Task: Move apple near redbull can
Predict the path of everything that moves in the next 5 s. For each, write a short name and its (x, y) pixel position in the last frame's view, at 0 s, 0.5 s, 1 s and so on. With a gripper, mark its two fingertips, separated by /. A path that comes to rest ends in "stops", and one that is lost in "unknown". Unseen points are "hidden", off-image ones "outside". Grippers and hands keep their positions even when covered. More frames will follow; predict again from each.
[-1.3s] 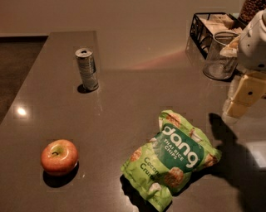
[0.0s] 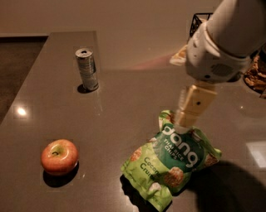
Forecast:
red apple: (60, 158) (60, 158) (60, 158) (60, 158) (60, 158) (60, 158) (60, 158) (59, 155) (65, 138) (78, 117) (98, 96)
robot gripper: (181, 131)/(172, 62) (147, 135)/(141, 66) (117, 151)/(110, 78) (92, 173)/(81, 98) (75, 192)/(64, 119) (66, 198)/(56, 130) (61, 195)/(55, 138) (59, 181)/(57, 142) (65, 156)/(65, 128) (76, 132)/(76, 107) (93, 108)/(94, 87)

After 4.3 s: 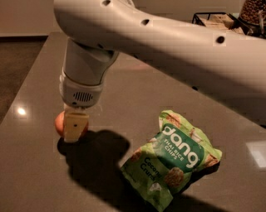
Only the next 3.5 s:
red apple: (71, 125) (91, 103) (109, 89) (116, 81) (115, 79) (110, 81) (105, 82) (103, 84)
robot gripper: (71, 140)/(71, 114) (87, 116)/(88, 93) (102, 99)/(104, 80) (108, 91)/(110, 73) (107, 88)/(109, 71) (102, 90)/(105, 73) (97, 92)/(99, 75) (96, 93)/(98, 76)

